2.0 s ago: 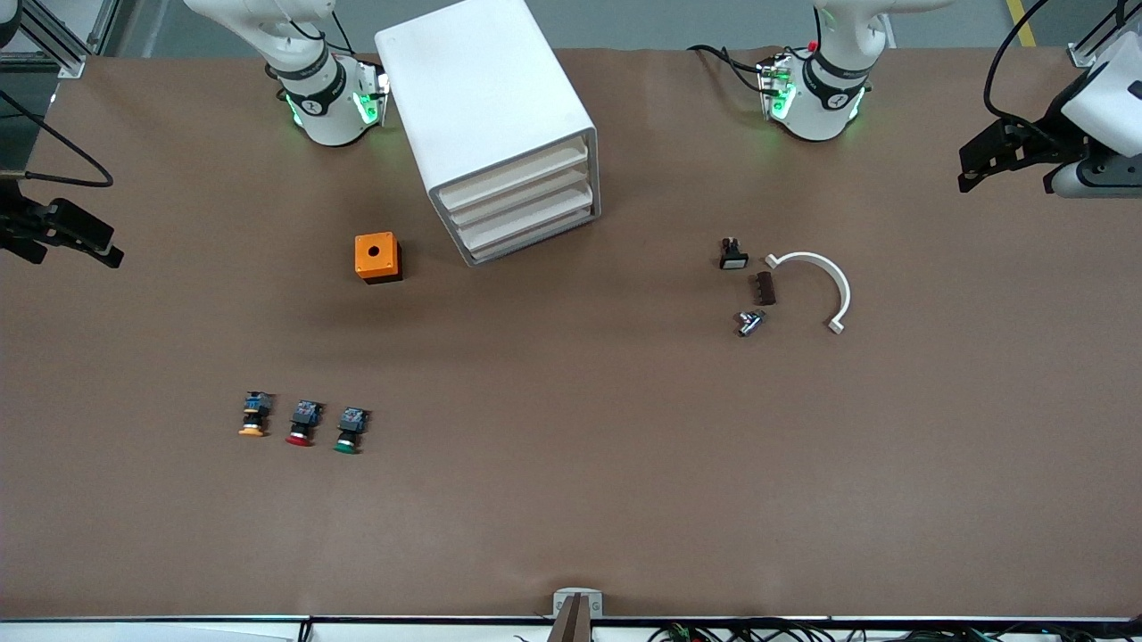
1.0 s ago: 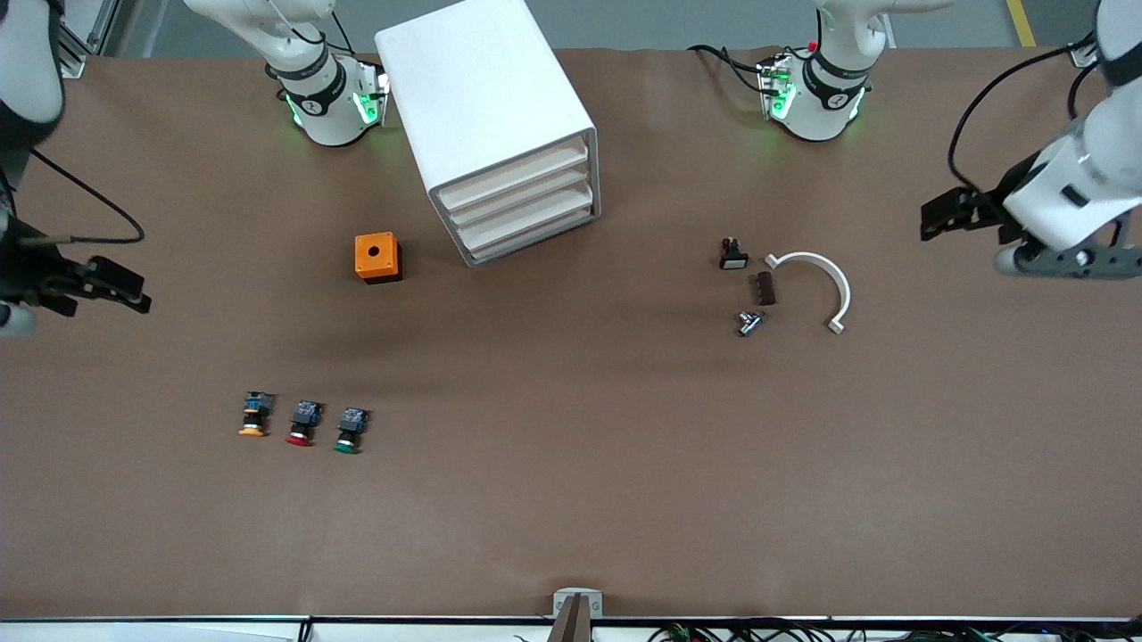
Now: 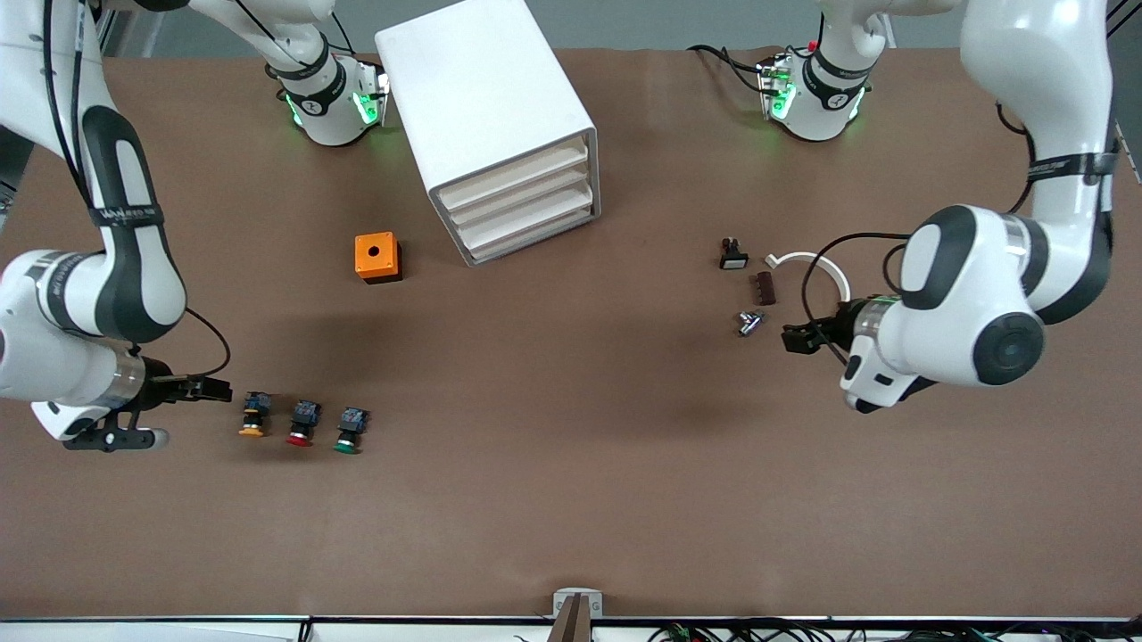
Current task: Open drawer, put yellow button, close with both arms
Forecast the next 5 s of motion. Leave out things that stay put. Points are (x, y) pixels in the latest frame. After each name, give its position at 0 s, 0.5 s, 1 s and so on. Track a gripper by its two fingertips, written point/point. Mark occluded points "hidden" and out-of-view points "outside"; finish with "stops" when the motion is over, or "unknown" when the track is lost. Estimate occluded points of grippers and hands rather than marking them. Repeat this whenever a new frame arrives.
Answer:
yellow push button: (255, 414) (255, 414) (255, 414) (255, 414) (228, 398) (200, 382) (213, 328) (282, 279) (379, 254) (480, 235) (526, 246)
white drawer: (494, 127) (494, 127) (494, 127) (494, 127) (494, 127) (494, 127) (494, 127) (498, 135) (512, 167) (529, 205) (532, 212)
robot's left gripper: (787, 331)/(837, 309) (704, 324)/(742, 286) (646, 305)/(665, 258) (608, 270)/(611, 221) (574, 245)/(566, 205) (542, 215)/(533, 188) (524, 185)/(517, 167) (519, 173)/(518, 169) (559, 238)/(558, 235) (571, 266)/(568, 251) (622, 331)/(615, 284)
robot's right gripper: (175, 397)/(226, 396) (212, 401)/(259, 401) (232, 398)/(267, 397) (246, 398)/(261, 397) (241, 401)/(257, 400) (199, 366)/(218, 366) (213, 298)/(233, 304) (304, 240)/(321, 254) (412, 220)/(424, 238) (511, 212)/(518, 231) (548, 227)/(553, 245)

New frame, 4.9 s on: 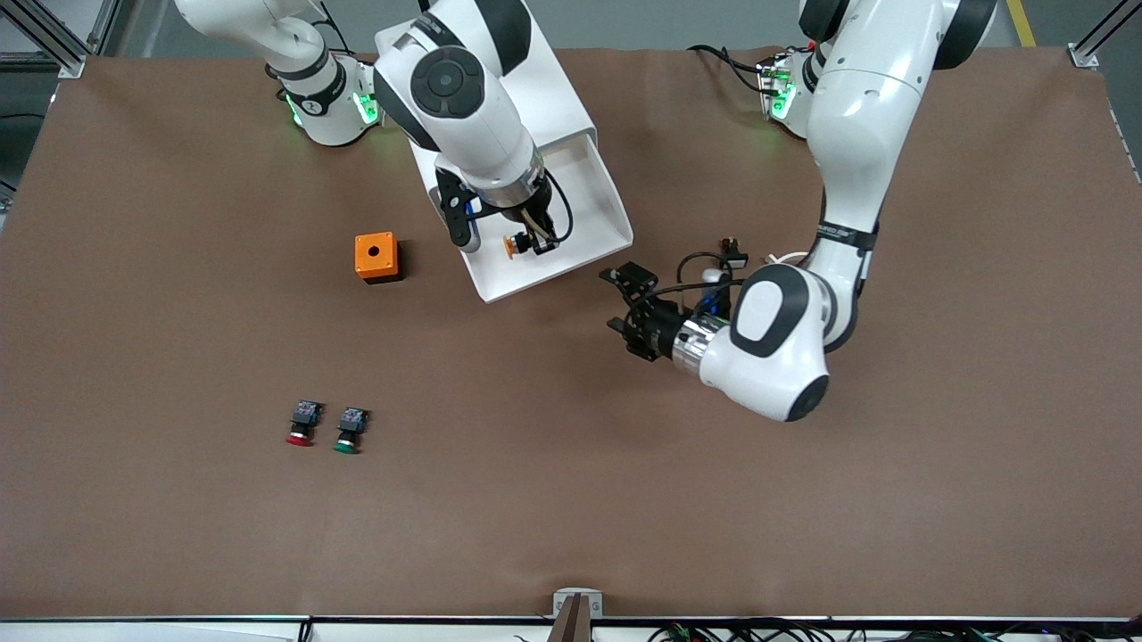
yellow push button: (525, 243) (531, 258) (534, 259) (534, 259) (534, 259) (534, 259) (534, 259) (529, 249) (512, 214) hidden hidden
white drawer: (532, 212) (532, 212) (532, 212) (532, 212) (532, 212) (532, 212) (532, 212) (527, 203) (509, 164) (503, 149) (498, 135)
robot's left gripper: (607, 317)/(600, 273) (676, 350)/(679, 294) (686, 360)/(716, 314) (703, 352)/(751, 325) (655, 342)/(708, 327) (633, 339)/(687, 330) (595, 322)/(649, 314) (554, 290)/(605, 276) (514, 238)/(563, 222) (504, 211)/(552, 197) (499, 201)/(547, 187)
robot's right gripper: (546, 224)/(552, 242) (548, 235)/(554, 255) (529, 231)/(541, 282) (380, 271)/(408, 323) (209, 295)/(259, 329) (123, 292)/(181, 314) (66, 300)/(126, 311) (82, 270)/(141, 278) (75, 272)/(142, 278) (71, 269)/(143, 275) (55, 265)/(127, 273)

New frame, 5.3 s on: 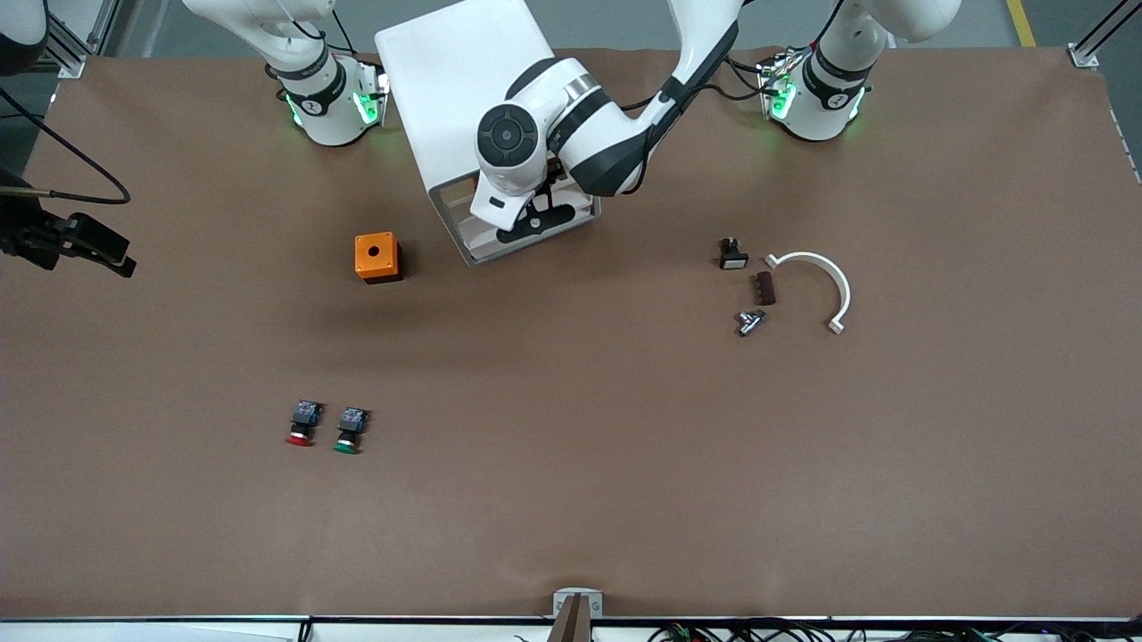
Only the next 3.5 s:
robot's left gripper: (498, 199)/(544, 183) (578, 299)/(624, 272) (700, 352)/(749, 317) (811, 320)/(870, 290) (915, 282)/(985, 269) (936, 243)/(1011, 242) (941, 212)/(1017, 211) (942, 205)/(1018, 204)

